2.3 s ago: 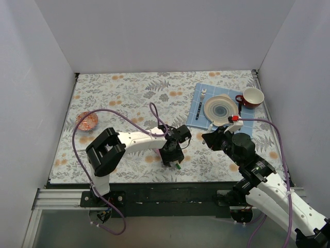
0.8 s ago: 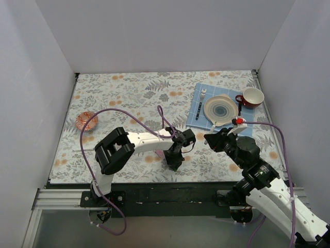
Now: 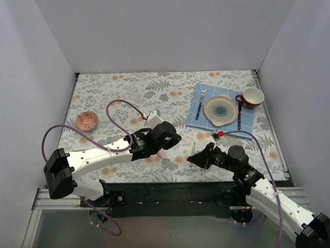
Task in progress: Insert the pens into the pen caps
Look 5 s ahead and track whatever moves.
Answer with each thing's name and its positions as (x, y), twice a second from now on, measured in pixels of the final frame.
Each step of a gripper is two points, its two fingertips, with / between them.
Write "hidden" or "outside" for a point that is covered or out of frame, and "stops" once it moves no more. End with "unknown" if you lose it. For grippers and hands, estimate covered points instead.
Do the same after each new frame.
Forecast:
white pen with green tip: (192, 155) (188, 154) (184, 154) (183, 153) (183, 152) (184, 152) (185, 149) (185, 144) stops
robot's left gripper: (178, 137)/(180, 136) (180, 132)/(182, 132) (182, 134)/(184, 134) (182, 136)/(184, 136) (184, 137)/(185, 137) (185, 140)/(187, 140) (185, 141)/(189, 143) (179, 139)/(191, 144) (181, 129)/(191, 133) (185, 128)/(192, 132) (189, 130)/(189, 130)
robot's right gripper: (188, 158)/(188, 157) (181, 160)/(182, 160) (179, 157)/(180, 156) (179, 157)/(179, 156) (178, 155)/(179, 154) (180, 155)/(181, 154) (180, 152)/(181, 151) (180, 147)/(181, 145) (179, 147)/(179, 146) stops

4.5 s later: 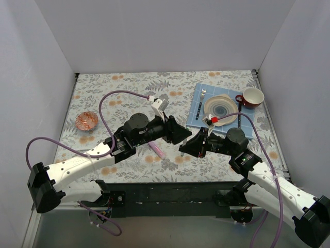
white pen with green tip: (184, 144) (184, 145) (183, 141) (185, 132) (187, 131) (187, 131) (186, 131) (186, 132) (185, 127) (183, 119) (184, 115)
robot's left gripper: (185, 128)/(192, 132) (188, 130)/(189, 131) (185, 129)/(186, 130) (182, 120)/(182, 120) (187, 117)/(188, 118) (185, 120)/(186, 121) (185, 120)/(186, 121) (186, 122)/(187, 122) (188, 117)/(190, 118) (185, 106)/(192, 112) (182, 125)/(186, 136)
robot's right gripper: (179, 148)/(179, 147) (178, 149)/(179, 148) (177, 145)/(177, 144) (182, 133)/(182, 132) (183, 131)/(183, 130) (184, 132)/(184, 131) (182, 131)/(183, 130) (182, 130)/(182, 129) (179, 126)/(179, 125) (181, 117)/(181, 116) (181, 111)/(181, 109)

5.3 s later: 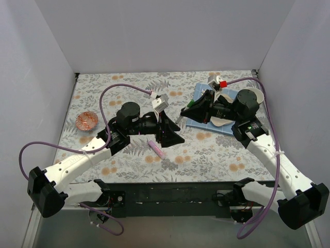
green pen cap: (191, 103) (191, 105) (189, 108) (187, 109) (186, 111) (184, 108) (182, 111) (181, 113) stops
white pen with green tip: (183, 114) (183, 115) (181, 119) (180, 120) (178, 121) (178, 120) (176, 123) (175, 124) (175, 126) stops
robot's left gripper: (180, 129)/(184, 140) (179, 126)/(184, 136) (187, 127)/(189, 133) (187, 129)/(187, 131) (184, 127)/(184, 129) (182, 127)/(182, 128) (179, 130)/(179, 131) (179, 130)/(179, 132) (179, 131)/(179, 132) (178, 133)/(178, 134) (178, 129)/(178, 131)
robot's right gripper: (180, 112)/(181, 110) (180, 114)/(181, 112) (179, 117)/(179, 116) (177, 119)/(177, 118) (176, 121)/(176, 119) (176, 125)/(177, 113) (175, 117)/(178, 105) (175, 108)/(176, 105) (176, 110)/(176, 110) (175, 112)/(175, 112) (172, 117)/(172, 114)

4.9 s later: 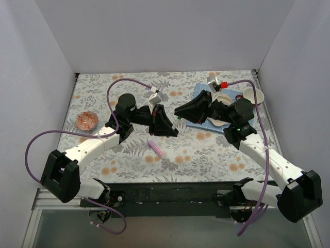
green pen cap: (180, 116) (179, 109) hidden hidden hidden hidden hidden (157, 113) (141, 120) hidden (139, 132)
white pen with green tip: (173, 128) (174, 121) (174, 121) (174, 121) (174, 119) (171, 114) (167, 117) (154, 125) (141, 136) (141, 142) (141, 142)
robot's left gripper: (178, 132)/(177, 133) (179, 125)/(179, 127) (179, 125)/(179, 127) (179, 126)/(179, 128) (179, 124)/(178, 126) (175, 119)/(174, 120) (173, 118)/(172, 119) (155, 126)/(157, 126) (140, 144)/(142, 143) (117, 139)/(130, 132) (79, 141)/(91, 134)
robot's right gripper: (174, 113)/(174, 111) (170, 121)/(170, 113) (168, 109)/(169, 102) (169, 107)/(169, 106) (170, 104)/(170, 103) (168, 101)/(169, 100) (167, 99)/(167, 98) (172, 111)/(179, 108) (172, 129)/(180, 127) (171, 128)/(179, 126) (170, 132)/(177, 129)

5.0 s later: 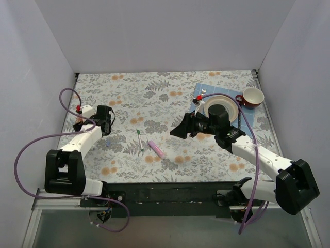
white pen with blue tip: (84, 150) (84, 150) (84, 150) (84, 150) (86, 153) (107, 146) (128, 132) (140, 126) hidden hidden (151, 134)
robot's left gripper: (79, 140)/(90, 134) (76, 133)/(84, 120) (81, 153)/(81, 141) (84, 153)/(84, 147) (86, 156)/(86, 155) (107, 146)/(108, 144) (135, 127)/(135, 126) (141, 126)/(142, 125) (140, 126)/(148, 121) (145, 122)/(148, 120) (148, 122)/(149, 122)
robot's right gripper: (170, 132)/(176, 129) (168, 137)/(174, 135) (169, 125)/(175, 124) (169, 126)/(176, 125) (171, 129)/(178, 127) (163, 132)/(170, 130) (142, 140)/(146, 138) (139, 136)/(141, 135) (142, 137)/(142, 137) stops

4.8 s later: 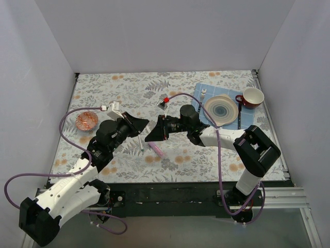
white pen with blue tip: (151, 133) (155, 134) (165, 134) (172, 133) (175, 132) (175, 132) (176, 132) (184, 129) (198, 126) (202, 124) (202, 125)
blue pen cap: hidden hidden hidden (108, 143) hidden hidden hidden hidden hidden hidden (170, 139)
robot's left gripper: (147, 120)/(148, 120) (146, 123)/(150, 121) (106, 119)/(119, 115) (108, 125)/(114, 116) (104, 146)/(108, 138) (104, 146)/(108, 137) (105, 146)/(107, 142) (123, 128)/(128, 126) (162, 121)/(166, 125) (169, 137)/(172, 142) (158, 117)/(175, 123)
robot's right gripper: (145, 139)/(145, 139) (144, 140)/(144, 140) (160, 141)/(160, 140) (166, 138)/(167, 138) (168, 138)/(169, 138) (169, 138)/(169, 137) (169, 138)/(169, 137) (171, 136)/(171, 135) (185, 129)/(186, 129) (193, 126)/(194, 125) (193, 126)/(194, 126)

